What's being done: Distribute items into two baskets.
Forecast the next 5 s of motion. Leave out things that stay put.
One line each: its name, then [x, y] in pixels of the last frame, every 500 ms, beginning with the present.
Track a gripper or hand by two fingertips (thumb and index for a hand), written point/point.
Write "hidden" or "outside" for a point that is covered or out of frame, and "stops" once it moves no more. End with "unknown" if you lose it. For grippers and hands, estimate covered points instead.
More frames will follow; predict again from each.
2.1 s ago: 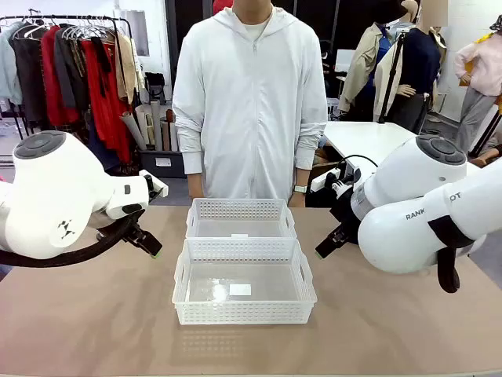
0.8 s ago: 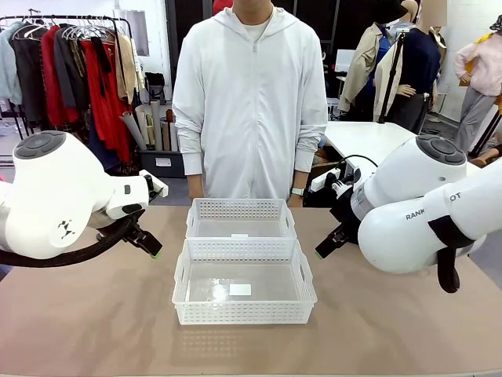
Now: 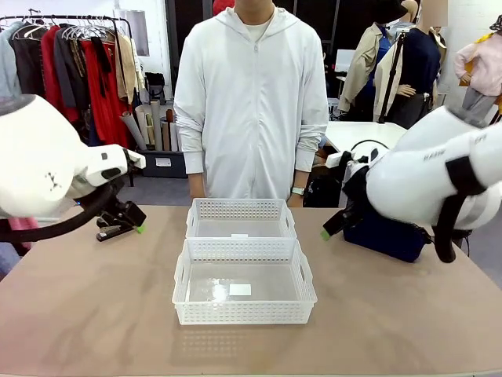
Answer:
hand on the left: [206, 215]/[200, 227] [206, 214]/[200, 226] [206, 214]/[200, 225] [205, 214]/[200, 226] [204, 215]/[199, 226] [202, 215]/[197, 227] [197, 216]/[191, 227] [192, 216]/[187, 228] [190, 217]/[184, 229] [190, 218]/[184, 230] [194, 217]/[188, 228]
hand on the right: [285, 218]/[290, 230] [286, 217]/[290, 229] [287, 215]/[292, 227] [288, 211]/[294, 223] [295, 200]/[301, 210] [332, 180]/[345, 190] [335, 180]/[364, 193] [330, 181]/[365, 200] stops
robot's left gripper: [142, 230]/[113, 220] [114, 204]/[86, 205] [65, 188]/[41, 196] [20, 191]/outside [4, 188]/outside outside stops
robot's right gripper: [349, 225]/[325, 236] [386, 207]/[365, 208] [420, 194]/[399, 188] [455, 199]/[436, 187] [478, 204]/[464, 190] [489, 204]/[480, 190] [491, 205]/[483, 192] [491, 206]/[483, 192] [491, 206]/[483, 192] [483, 207]/[474, 194] [443, 211]/[428, 206]

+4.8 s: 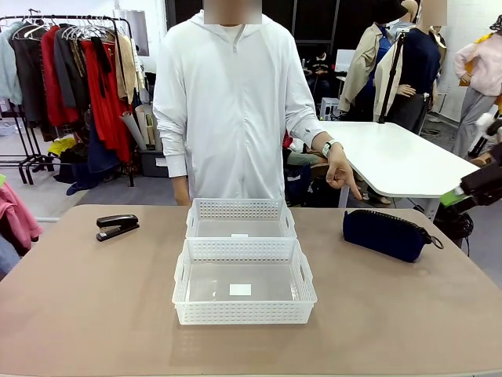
hand on the left: [191, 218]/[186, 229] [198, 215]/[192, 227] [200, 214]/[195, 226] [201, 214]/[195, 225] [201, 214]/[195, 225] [201, 214]/[196, 226] stops
hand on the right: [328, 181]/[360, 200] [333, 181]/[364, 201] [336, 182]/[366, 202] [335, 183]/[365, 202] [334, 184]/[363, 204] [333, 184]/[363, 205] [332, 184]/[362, 205] [329, 187]/[357, 207] [314, 196]/[334, 214] [298, 206]/[310, 220] [286, 214]/[292, 225]
robot's right gripper: [457, 209]/[444, 201] [429, 210]/[415, 210] [419, 207]/[408, 213] [411, 200]/[402, 208] [401, 200]/[393, 211] [394, 218]/[388, 229] [393, 227]/[387, 239] [392, 232]/[389, 240] [391, 237]/[390, 239] stops

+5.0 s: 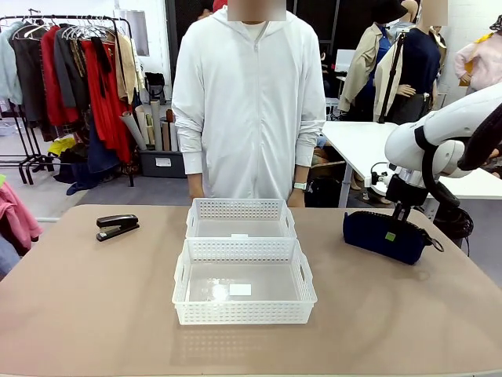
navy blue zippered pencil pouch: [385, 237] [385, 233] [393, 209] [412, 185] [417, 182] stops
hand on the left: [205, 215]/[199, 227] [206, 216]/[200, 228] [205, 216]/[199, 228] [205, 216]/[199, 228] [205, 216]/[199, 228] [215, 199]/[209, 212] [248, 165]/[242, 175] [252, 176]/[246, 189] [249, 177]/[243, 189] stops
hand on the right: [286, 214]/[292, 225] [288, 214]/[293, 226] [289, 215]/[294, 227] [289, 216]/[294, 228] [288, 217]/[294, 228] [287, 217]/[293, 229] [285, 216]/[290, 227] [282, 215]/[286, 226] stops
robot's right gripper: [391, 237]/[391, 238] [391, 233]/[391, 234] [400, 210]/[400, 211] [418, 187]/[419, 188] [423, 184]/[424, 185] [424, 185]/[425, 186] [424, 185]/[424, 186] [424, 185]/[424, 186] [424, 185]/[424, 186] [424, 185]/[424, 186] [420, 183]/[421, 184]

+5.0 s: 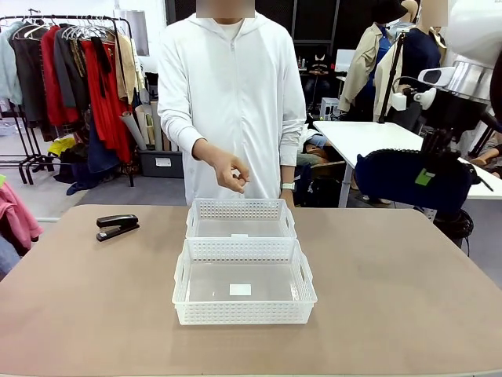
navy blue zippered pencil pouch: [414, 181] [385, 187] [366, 190] [349, 195] [336, 196] [327, 198] [321, 199] [353, 193] [365, 194] stops
hand on the left: [249, 180]/[243, 192] [252, 181]/[245, 194] [253, 182]/[246, 195] [253, 183]/[246, 196] [253, 185]/[246, 197] [274, 131]/[265, 119] [298, 88]/[284, 66] [295, 83]/[281, 62] [286, 86]/[273, 65] [287, 88]/[274, 68] [271, 137]/[256, 137]
robot's right gripper: [420, 183]/[421, 184] [393, 189]/[393, 190] [374, 191]/[375, 193] [358, 195]/[358, 197] [346, 197]/[346, 198] [336, 197]/[336, 199] [328, 200]/[328, 201] [355, 193]/[356, 195] [374, 197]/[375, 198] stops

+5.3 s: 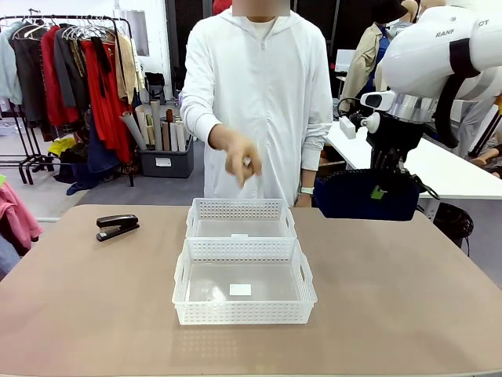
navy blue zippered pencil pouch: [367, 195] [367, 195] [367, 196] [358, 208] [349, 225] [331, 237] [305, 243] [280, 248] [256, 254] [253, 262] [249, 270]
hand on the left: [259, 173]/[242, 188] [256, 205]/[236, 233] [248, 205]/[232, 233] [242, 202]/[228, 230] [242, 200]/[228, 228] [244, 201]/[230, 230] [247, 203]/[232, 231] [248, 205]/[232, 232] [248, 207]/[231, 232] [248, 203]/[232, 227] [248, 199]/[234, 223]
hand on the right: [293, 218]/[298, 230] [300, 218]/[304, 230] [290, 215]/[295, 227] [284, 213]/[288, 225] [284, 213]/[288, 225] [285, 213]/[289, 225] [288, 215]/[293, 227] [291, 216]/[296, 228] [294, 217]/[299, 229] outside outside
robot's right gripper: [375, 197]/[376, 198] [375, 197]/[376, 198] [375, 197]/[376, 198] [369, 208]/[370, 210] [358, 229]/[359, 231] [344, 239]/[345, 241] [315, 248]/[316, 250] [288, 250]/[288, 252] [264, 255]/[265, 258] [262, 259]/[262, 261] [258, 269]/[259, 271]

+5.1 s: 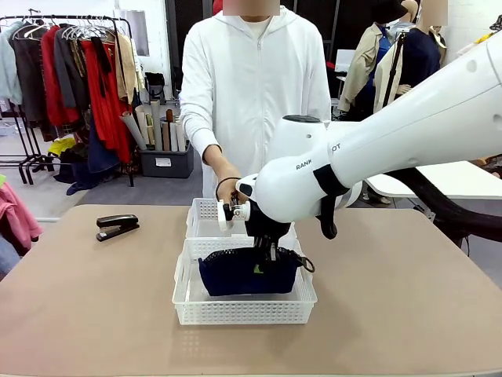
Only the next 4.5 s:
hand on the left: [248, 198]/[234, 222] [218, 205]/[211, 220] [203, 217]/[198, 229] [200, 218]/[195, 230] [201, 218]/[196, 230] [205, 218]/[199, 230] [211, 218]/[206, 229] [217, 218]/[211, 229] stops
hand on the right: outside outside outside outside outside outside [297, 219]/[301, 231] [302, 220]/[307, 232] [305, 221]/[310, 233] [307, 221]/[312, 233]
robot's right gripper: [258, 271]/[258, 273] [255, 279]/[256, 281] [253, 267]/[255, 280] [256, 248]/[261, 275] [259, 248]/[265, 276] [259, 248]/[265, 276] [259, 248]/[265, 276] [306, 206]/[302, 228] [385, 202]/[376, 213] [439, 196]/[425, 195]

